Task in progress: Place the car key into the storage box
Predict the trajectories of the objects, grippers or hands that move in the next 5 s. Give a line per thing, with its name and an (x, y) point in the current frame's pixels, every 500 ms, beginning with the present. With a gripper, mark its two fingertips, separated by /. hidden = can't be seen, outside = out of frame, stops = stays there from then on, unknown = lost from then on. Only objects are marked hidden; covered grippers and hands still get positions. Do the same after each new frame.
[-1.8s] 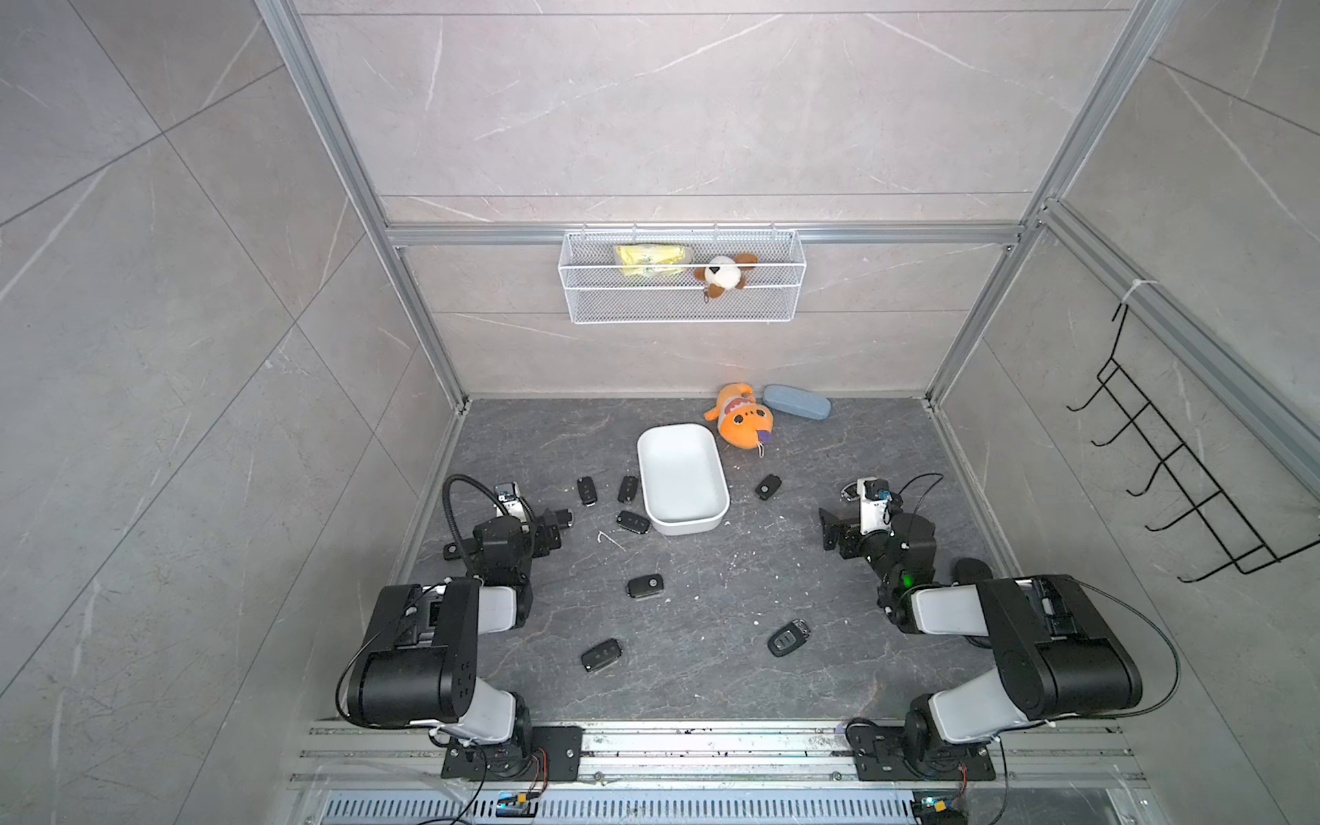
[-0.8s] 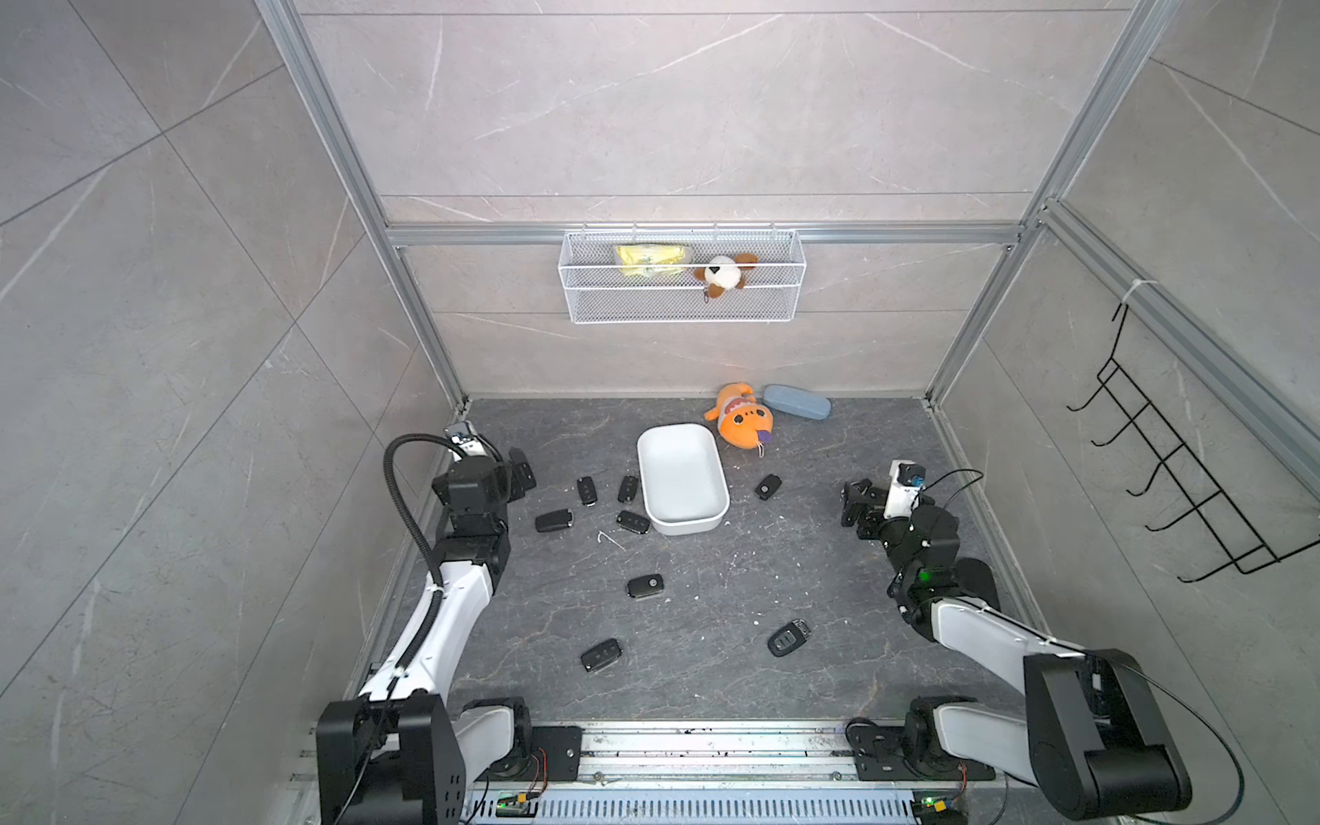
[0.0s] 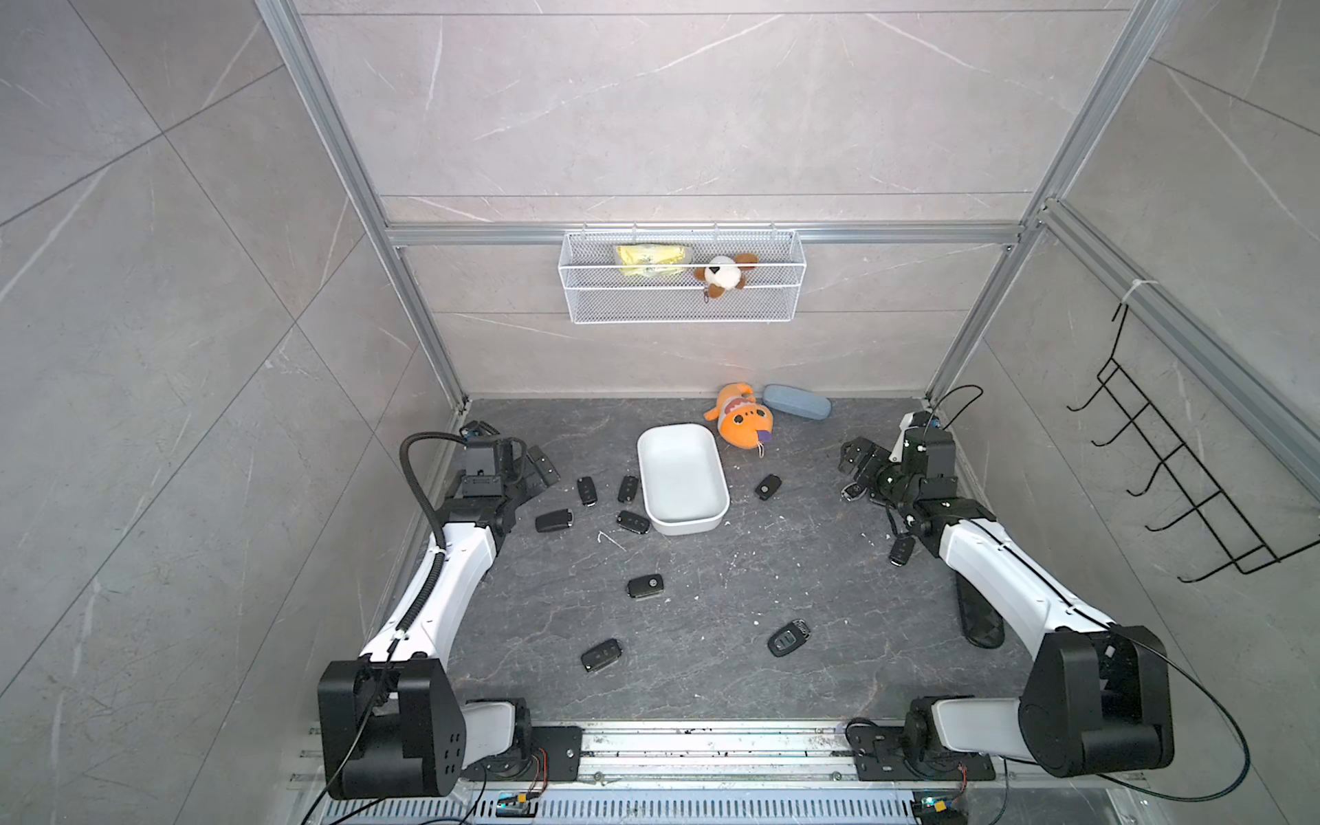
white storage box: (683, 478) (683, 478) (683, 478) (687, 478) (699, 524) (708, 549) (712, 559) stops
robot's left gripper: (503, 488)/(548, 461) (567, 472)/(613, 455) (623, 475)/(654, 467) (647, 479)/(653, 479) (660, 522)/(664, 522) (667, 559)/(673, 559) (651, 555)/(686, 553) (646, 521)/(698, 517) (646, 514)/(698, 509) (644, 505)/(696, 500) (644, 503)/(695, 497)
robot's right gripper: (843, 446)/(886, 469) (851, 430)/(894, 456) (842, 438)/(884, 463) (798, 457)/(842, 473) (779, 466)/(825, 478) (784, 483)/(830, 494) (789, 517)/(837, 531) (811, 523)/(863, 540) (861, 527)/(905, 551) (877, 534)/(911, 555) (881, 538)/(911, 556)

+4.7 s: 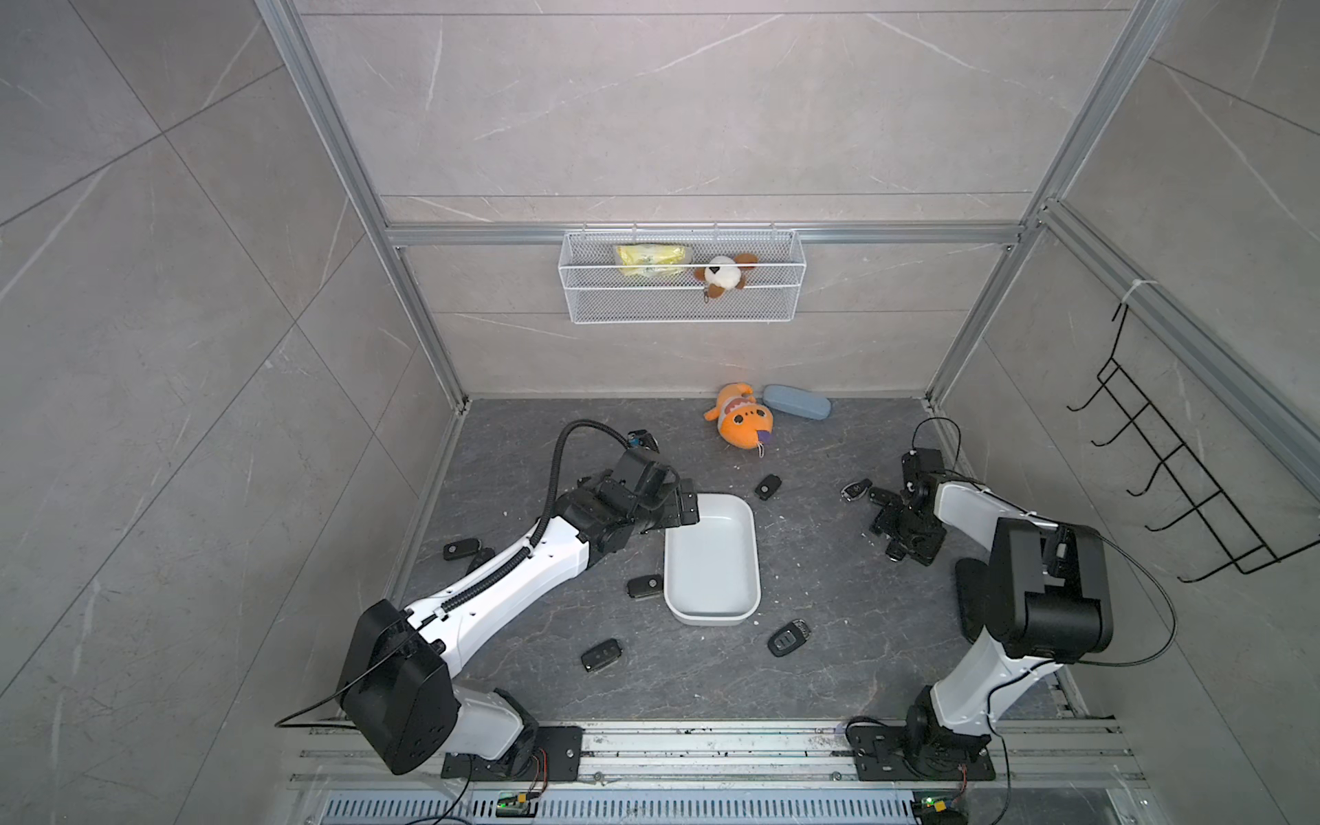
black car key: (899, 547) (897, 547) (886, 535) (806, 513) (739, 527) stops
robot's left gripper: (644, 503)/(695, 497) (645, 504)/(696, 498) (645, 504)/(696, 498) (637, 505)/(687, 498) (626, 514)/(676, 504) (621, 518)/(671, 507) (617, 517)/(667, 505) (615, 518)/(666, 505) (601, 515)/(649, 495) (594, 521)/(640, 497) (605, 525)/(645, 501)
robot's right gripper: (880, 535)/(912, 555) (883, 540)/(908, 555) (877, 529)/(894, 539) (795, 505)/(813, 510) (731, 523)/(749, 524) (720, 526)/(737, 525) (721, 532)/(739, 532) (717, 531)/(741, 531) (706, 498)/(756, 500) (694, 480)/(739, 477) (690, 481)/(733, 478)

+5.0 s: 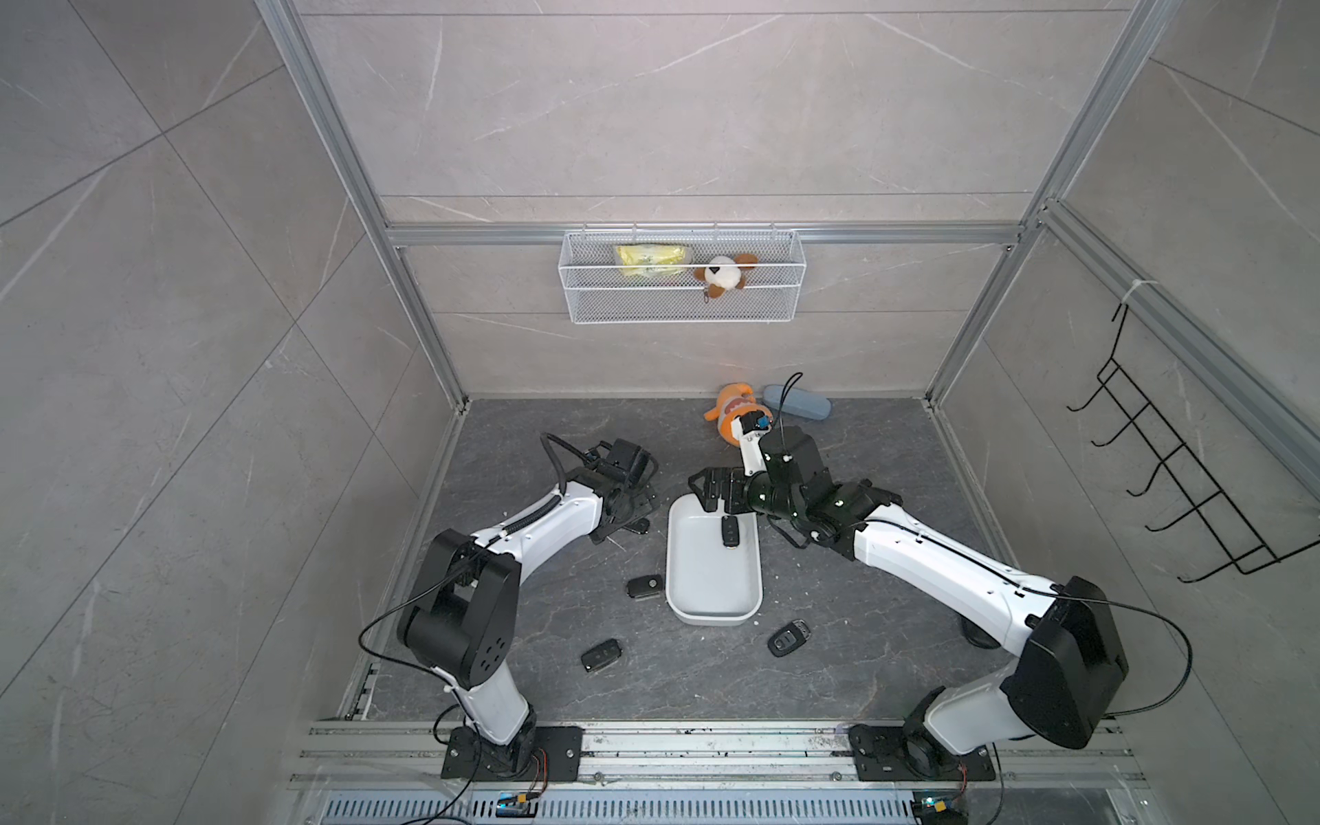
black car key: (633, 522) (633, 522) (633, 523) (643, 516) (666, 498) (695, 505) (711, 522) stops
robot's left gripper: (605, 525)/(645, 501) (617, 522)/(647, 503) (619, 524)/(640, 512) (624, 520)/(638, 513) (651, 485)/(666, 480) (692, 492)/(708, 490) (707, 512)/(722, 511) (706, 516)/(721, 516) stops
robot's right gripper: (690, 481)/(733, 478) (702, 485)/(745, 479) (706, 491)/(749, 484) (706, 492)/(750, 485) (706, 492)/(750, 486) (716, 510)/(761, 503) (736, 522)/(783, 515) stops

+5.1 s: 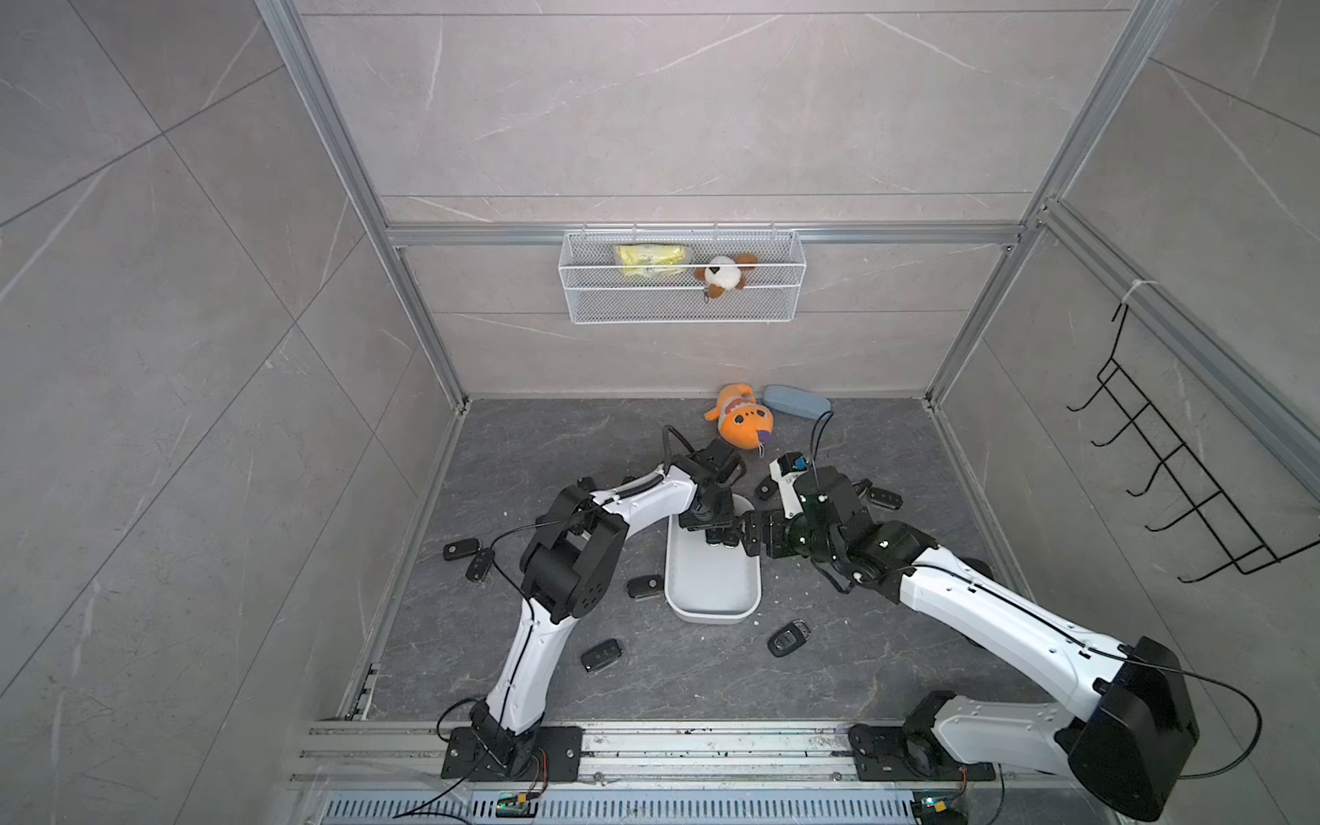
black car key: hidden hidden hidden (627, 489) (627, 489) (627, 489) (625, 496) (644, 497) (680, 514) (695, 532) (699, 526)
robot's left gripper: (707, 523)/(726, 521) (698, 511)/(732, 506) (654, 485)/(703, 476) (607, 482)/(646, 473) (616, 487)/(650, 483) (622, 488)/(641, 487) (620, 494)/(635, 493) (632, 489)/(648, 486) (673, 508)/(690, 506) (687, 529)/(704, 527) (694, 521)/(710, 520)
robot's right gripper: (734, 524)/(781, 519) (732, 525)/(779, 519) (715, 518)/(759, 514) (692, 521)/(737, 516) (684, 520)/(729, 514) (687, 517)/(731, 510) (683, 514)/(726, 507) (674, 517)/(716, 511) (702, 533)/(744, 527) (733, 544)/(776, 537) (744, 548)/(788, 540)

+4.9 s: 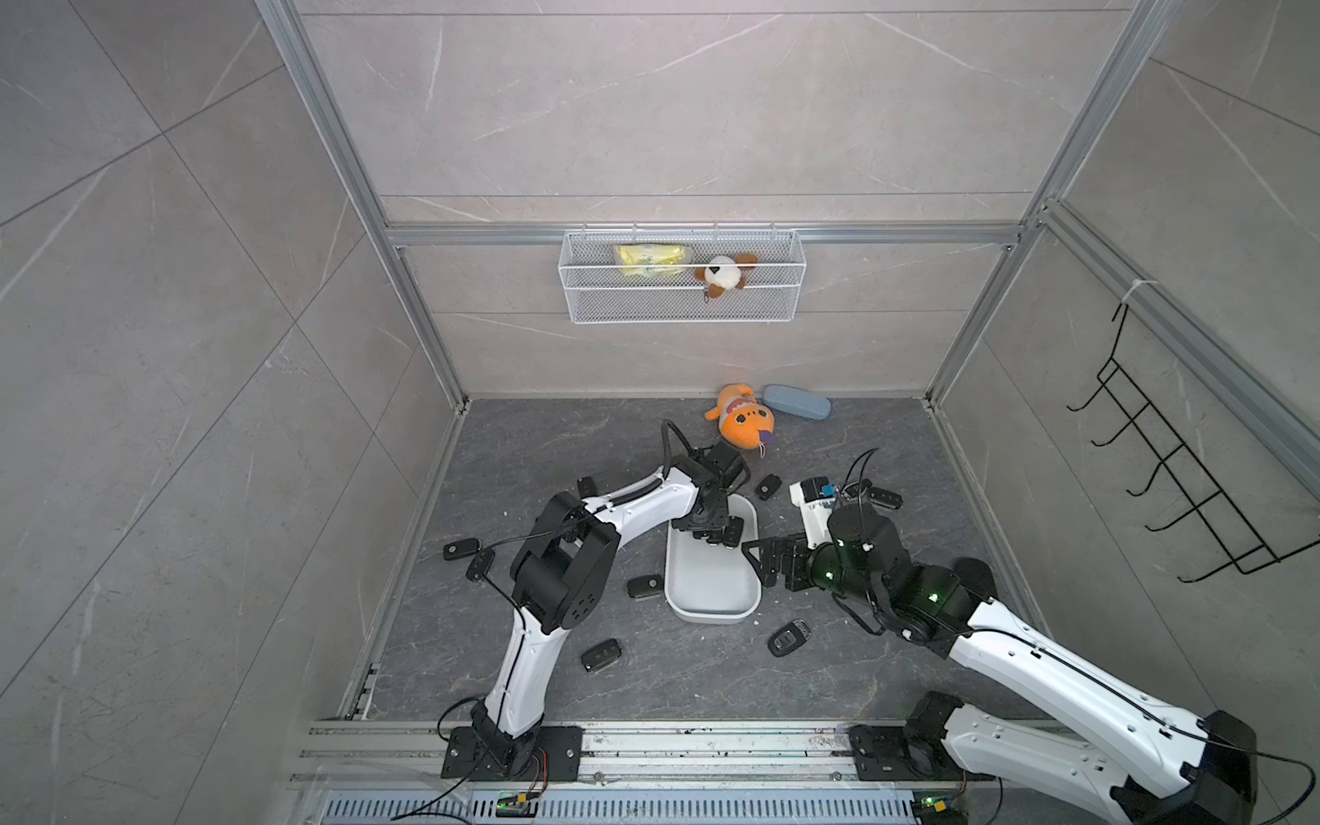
robot's left gripper: (693, 521)/(710, 520) (691, 521)/(707, 520) (689, 521)/(710, 520) (694, 521)/(715, 520) (691, 512)/(721, 509) (668, 493)/(719, 486) (653, 499)/(705, 495) (636, 509)/(690, 505) (622, 515)/(676, 510) stops
robot's right gripper: (743, 547)/(787, 540) (745, 548)/(790, 540) (745, 548)/(789, 540) (744, 548)/(789, 540) (744, 548)/(789, 541) (751, 522)/(801, 524) (761, 478)/(805, 491) (753, 474)/(785, 484) (759, 480)/(786, 488) (765, 482)/(780, 487) (771, 485)/(786, 490)

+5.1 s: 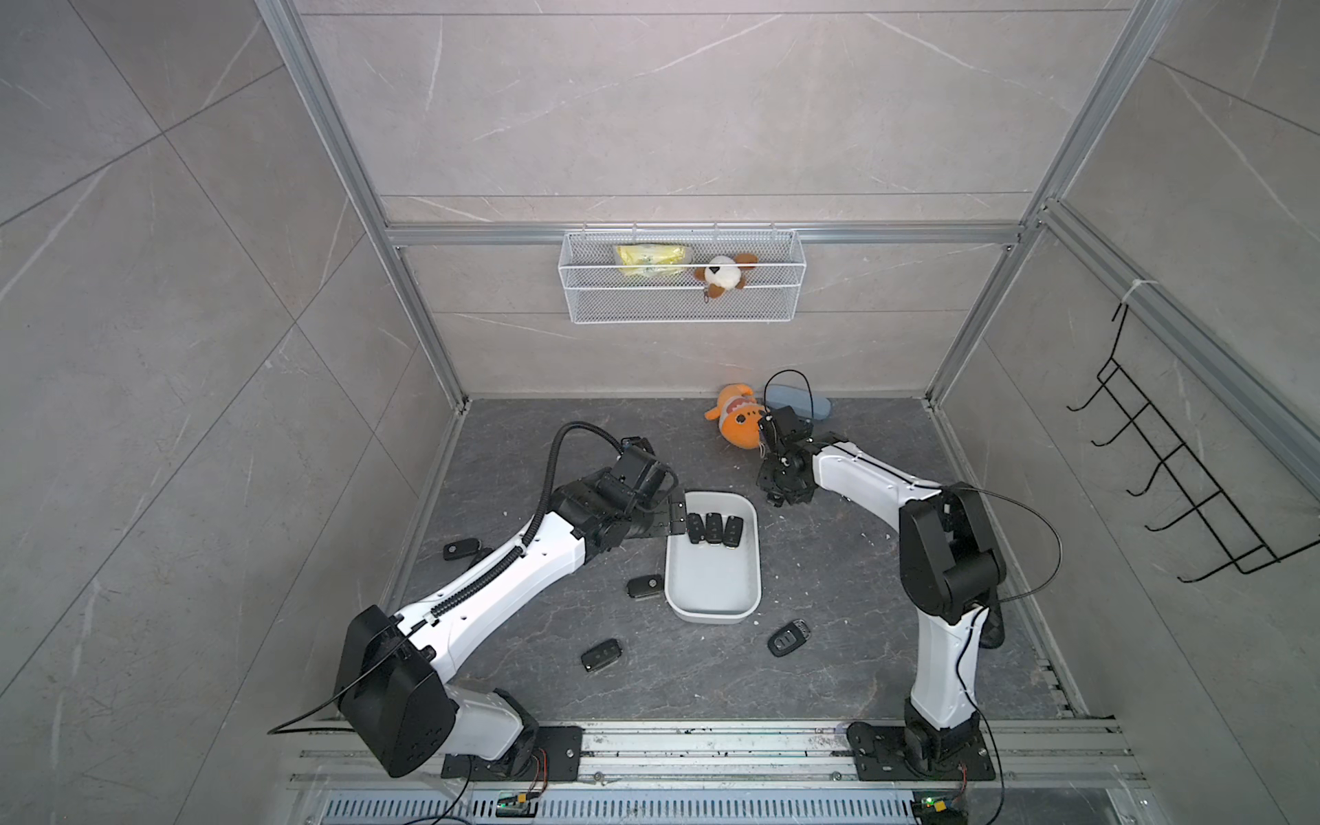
black car key: (778, 493) (732, 507) (697, 528) (686, 534) stops
robot's left gripper: (626, 515)/(680, 510) (625, 514)/(678, 509) (623, 514)/(676, 508) (622, 515)/(675, 508) (621, 514)/(675, 508) (620, 514)/(674, 507) (616, 512)/(669, 504) (613, 512)/(666, 503) (614, 512)/(666, 503) (612, 511)/(664, 501) (564, 504)/(613, 484)
robot's right gripper: (771, 484)/(786, 489) (724, 494)/(741, 497) (683, 515)/(698, 517) (671, 523)/(686, 524) (669, 519)/(688, 521) (669, 518)/(691, 520) (680, 539)/(691, 539) (676, 557)/(683, 557) (672, 542)/(679, 541) (666, 537)/(691, 534) (662, 516)/(707, 511)

